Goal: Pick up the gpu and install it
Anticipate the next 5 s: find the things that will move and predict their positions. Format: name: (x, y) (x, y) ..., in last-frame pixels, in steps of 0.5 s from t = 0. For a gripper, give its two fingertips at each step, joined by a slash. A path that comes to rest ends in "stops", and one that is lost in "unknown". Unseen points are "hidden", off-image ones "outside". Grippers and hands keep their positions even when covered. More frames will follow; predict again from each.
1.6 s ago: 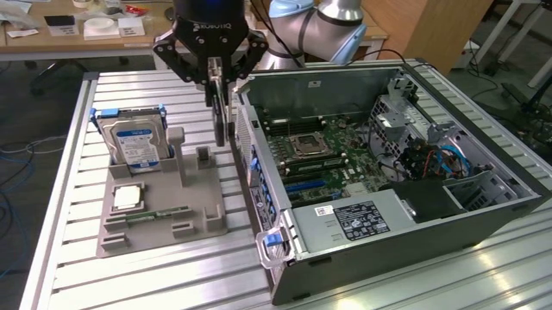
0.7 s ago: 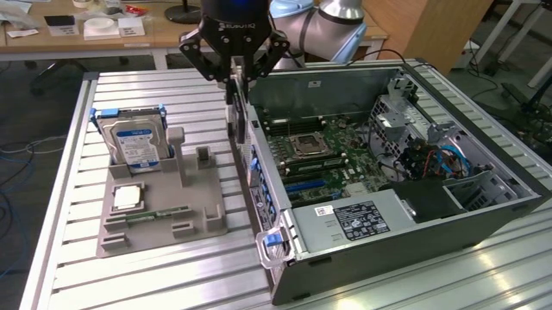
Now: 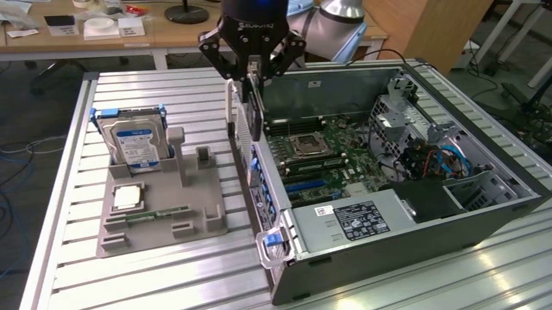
black graphics card: (255, 101) (267, 99) (278, 98) (289, 97) (299, 96) (309, 95) (316, 94) (319, 93) (322, 93) (325, 93) (327, 92)
gripper: (256, 99)/(245, 100) (267, 98)/(256, 99) (278, 97)/(267, 98) (290, 96)/(279, 96) (300, 95)/(290, 95) (310, 94)/(300, 95) (318, 93)/(308, 94) (322, 93)/(312, 93) (322, 93)/(312, 93) (323, 93)/(313, 93) (327, 92)/(317, 93)

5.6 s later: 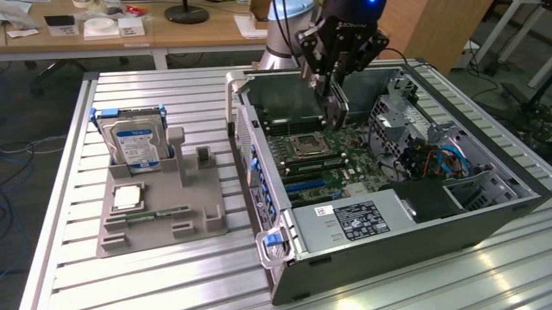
black graphics card: (329, 92) (338, 91) (346, 90) (354, 89) (355, 88) (356, 88) (358, 88) stops
gripper: (332, 92)/(322, 92) (340, 91)/(331, 92) (350, 90)/(341, 91) (358, 90)/(349, 90) (363, 89)/(353, 90) stops

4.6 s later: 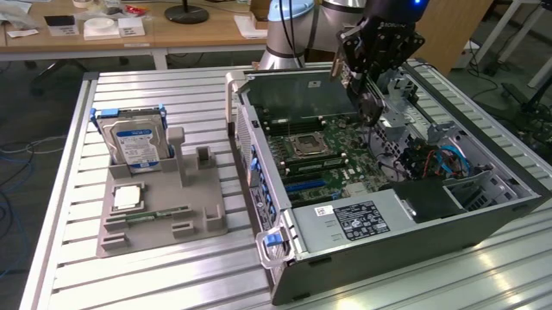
black graphics card: (361, 88) (362, 88) (363, 87) (367, 87) (373, 86) (378, 85) (382, 84) stops
gripper: (366, 89)/(357, 89) (366, 89)/(357, 89) (368, 89)/(359, 89) (374, 88)/(364, 89) (381, 88)/(372, 88) (387, 87)/(378, 88) (390, 87)/(382, 87) stops

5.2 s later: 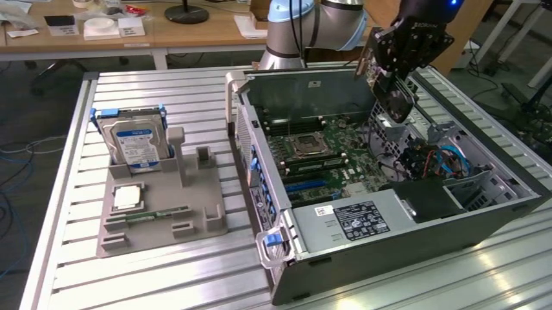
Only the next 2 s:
black graphics card: (386, 84) (390, 83) (396, 83) (400, 82) (403, 82)
gripper: (394, 86)/(385, 87) (399, 86)/(391, 86) (406, 85)/(397, 86) (411, 85)/(402, 85) (411, 85)/(403, 85)

